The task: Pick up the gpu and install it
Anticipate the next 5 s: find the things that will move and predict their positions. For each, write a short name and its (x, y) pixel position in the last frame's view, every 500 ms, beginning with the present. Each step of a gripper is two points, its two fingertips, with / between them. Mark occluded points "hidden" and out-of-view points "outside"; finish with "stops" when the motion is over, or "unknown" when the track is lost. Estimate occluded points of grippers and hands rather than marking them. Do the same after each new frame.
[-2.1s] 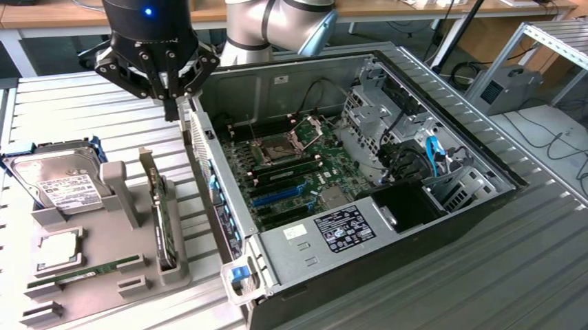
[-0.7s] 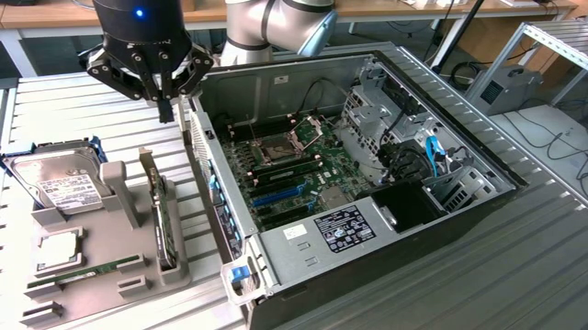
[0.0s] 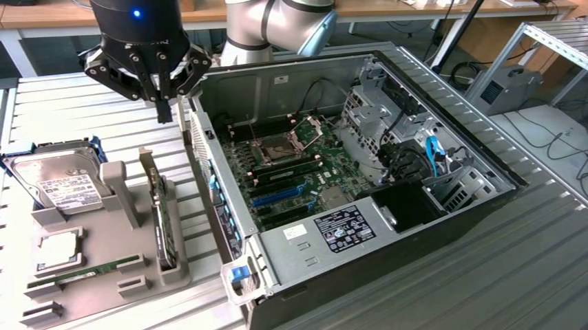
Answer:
gripper: (166, 119)/(166, 119) (166, 124)/(165, 124) (165, 129)/(164, 129) (163, 136)/(162, 136) (162, 140)/(162, 140) (162, 141)/(162, 141) (162, 143)/(161, 143) (162, 145)/(162, 145) (163, 147)/(162, 147) stops

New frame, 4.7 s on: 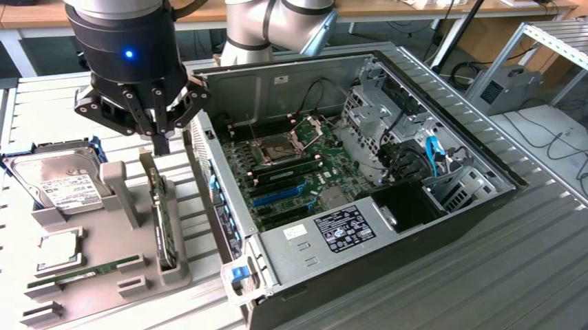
gripper: (164, 150)/(163, 150) (164, 152)/(164, 152) (165, 154)/(164, 154) (165, 155)/(164, 156) (165, 157)/(165, 157) (166, 159)/(165, 159) (166, 160)/(166, 160) (167, 162)/(166, 162) (167, 164)/(167, 164) stops

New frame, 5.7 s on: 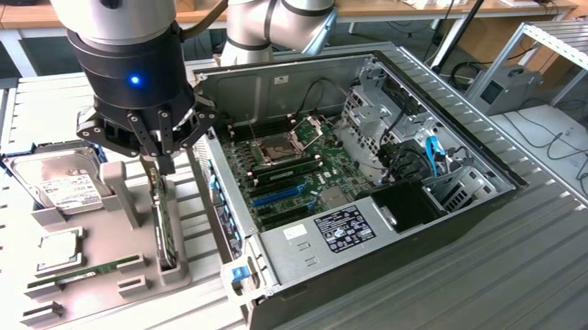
gripper: (169, 170)/(168, 170) (170, 172)/(169, 172) (170, 174)/(170, 174) (171, 176)/(170, 176) (171, 178)/(171, 178) (172, 180)/(171, 180) (172, 183)/(172, 183) (172, 183)/(172, 183) (172, 183)/(172, 183) (172, 183)/(172, 183) (182, 181)/(163, 185)

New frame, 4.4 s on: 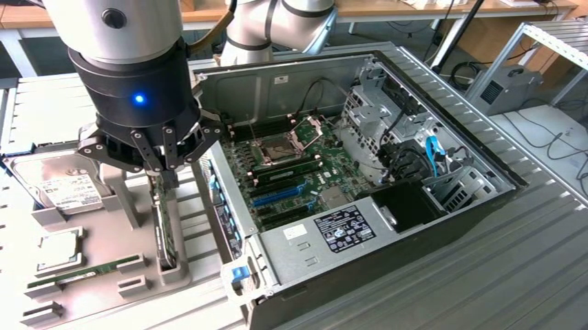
gripper: (172, 183)/(172, 183) (179, 182)/(165, 185) (187, 180)/(157, 186) (187, 180)/(157, 186) (187, 182)/(158, 188) (187, 183)/(158, 189) stops

